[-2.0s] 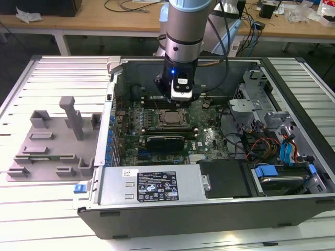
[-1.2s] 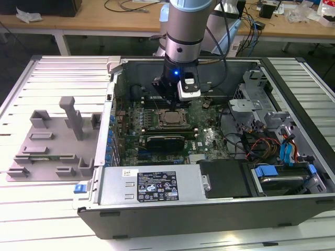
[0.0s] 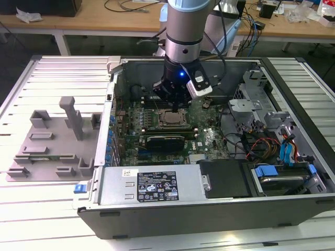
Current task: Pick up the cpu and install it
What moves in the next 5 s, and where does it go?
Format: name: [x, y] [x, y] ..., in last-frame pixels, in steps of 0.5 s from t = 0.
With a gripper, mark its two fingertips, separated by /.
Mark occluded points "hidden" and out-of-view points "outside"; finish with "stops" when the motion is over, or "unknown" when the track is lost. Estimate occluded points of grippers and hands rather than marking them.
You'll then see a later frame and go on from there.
gripper: [174, 111]/[174, 111] [176, 113]/[176, 113] [176, 113]/[176, 113] [176, 113]/[176, 113] [176, 112]/[176, 112] [176, 110]/[176, 110] [176, 110]/[176, 110] [175, 110]/[175, 110] [175, 109]/[174, 109] [170, 109]/[170, 109] [165, 109]/[165, 109]

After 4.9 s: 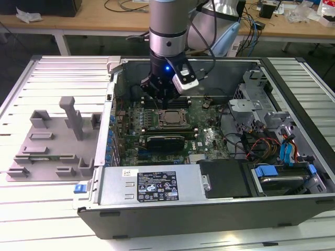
gripper: [166, 109]/[165, 109] [163, 109]/[163, 109] [163, 106]/[163, 106] [163, 104]/[163, 104] [161, 104]/[161, 104] [158, 103]/[158, 103] [156, 103]/[156, 103] [154, 103]/[153, 103] [150, 103]/[150, 103] [147, 101]/[147, 101] [145, 99]/[145, 99]

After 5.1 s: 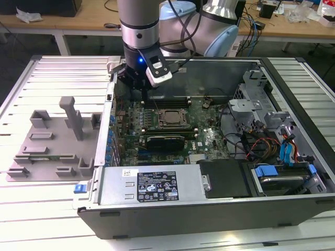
thin metal CPU socket lever: [155, 104] [155, 104] [155, 104] [155, 104] [156, 104] [159, 104] [162, 104] [165, 104] [169, 105] stops
gripper: [145, 99]/[145, 99] [146, 98]/[145, 98] [146, 97]/[146, 97] [146, 95]/[146, 95] [147, 96]/[147, 96] [153, 96]/[153, 96] [161, 96]/[161, 96] [166, 97]/[166, 97] [170, 97]/[169, 97] stops

